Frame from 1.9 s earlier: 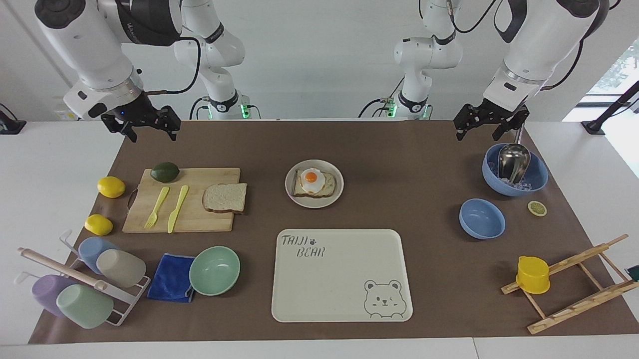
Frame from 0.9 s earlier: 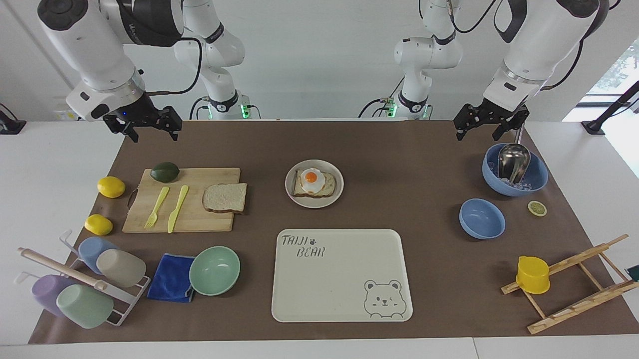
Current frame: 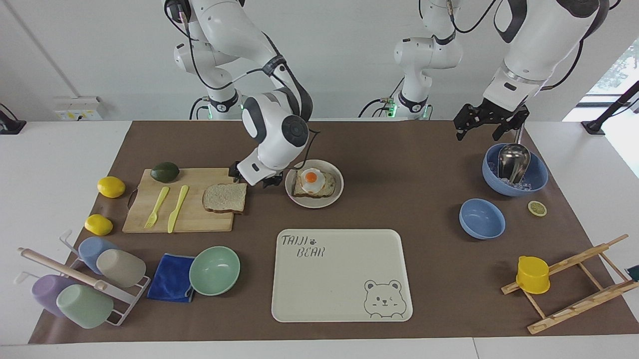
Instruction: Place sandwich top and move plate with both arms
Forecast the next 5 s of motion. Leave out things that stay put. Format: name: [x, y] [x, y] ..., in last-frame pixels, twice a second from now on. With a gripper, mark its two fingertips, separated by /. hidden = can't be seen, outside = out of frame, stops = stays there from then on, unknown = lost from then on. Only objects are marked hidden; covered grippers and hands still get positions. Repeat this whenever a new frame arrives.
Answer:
plain bread slice: [225, 197] [225, 197] [224, 197] [220, 198] [223, 196] [240, 186] [258, 176] [268, 169] [277, 168] [291, 173] [306, 177]
robot's right gripper: [235, 180]/[262, 186] [229, 191]/[254, 196] [227, 191]/[251, 196] [229, 193]/[244, 195] [234, 191]/[238, 192] [251, 178]/[253, 178] [271, 167]/[273, 167] [276, 159]/[278, 159] [291, 156]/[293, 156] [299, 162]/[302, 162] [316, 162]/[318, 163]

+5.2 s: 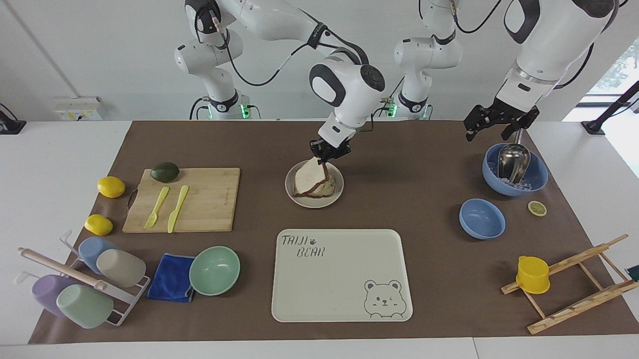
robot's left gripper: [471, 138]/[504, 137] [471, 138]/[504, 137] [472, 138]/[504, 137] [472, 138]/[505, 137] [472, 139]/[505, 138] [458, 151]/[489, 149] [417, 165]/[445, 164] [377, 183]/[403, 182] [356, 184]/[381, 185] [343, 183]/[367, 184] [339, 181]/[360, 182]
robot's right gripper: [319, 163]/[322, 163] [319, 165]/[321, 165] [323, 168]/[325, 168] [321, 168]/[333, 168] [317, 168]/[336, 168] [247, 167]/[280, 169] [175, 146]/[211, 148] [132, 133]/[167, 134] [137, 134]/[174, 133] [141, 139]/[177, 138] [139, 139]/[174, 139]

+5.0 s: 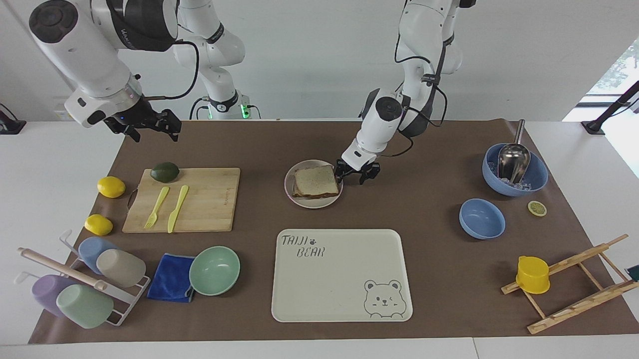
plain bread slice: [316, 181] [316, 181] [316, 181] [316, 180] [313, 180] [318, 186] [332, 200] [344, 226] [348, 256] [347, 263] [349, 263]
round white plate: [315, 183] [315, 183] [315, 183] [314, 183] [313, 183] [317, 189] [330, 202] [341, 228] [344, 258] [344, 265] [345, 265]
bread slice with fried egg: [315, 183] [315, 183] [315, 183] [314, 183] [313, 183] [317, 189] [330, 203] [341, 229] [344, 259] [344, 266] [345, 266]
robot's left gripper: [339, 181]/[359, 182] [339, 181]/[358, 182] [335, 179]/[351, 180] [336, 180]/[344, 180] [338, 180]/[339, 180] [343, 182]/[344, 182] [359, 193]/[360, 193] [370, 218]/[371, 218] [373, 245]/[374, 244] [370, 248]/[371, 248] [372, 248]/[376, 247]

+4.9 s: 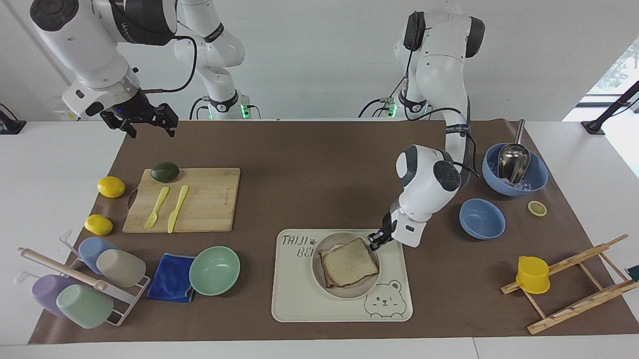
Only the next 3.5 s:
robot's left gripper: [373, 248]/[375, 247] [386, 251]/[405, 242] [434, 219]/[459, 208] [477, 164]/[506, 157] [472, 125]/[504, 120] [468, 124]/[501, 120] [468, 128]/[500, 123] [469, 130]/[501, 127]

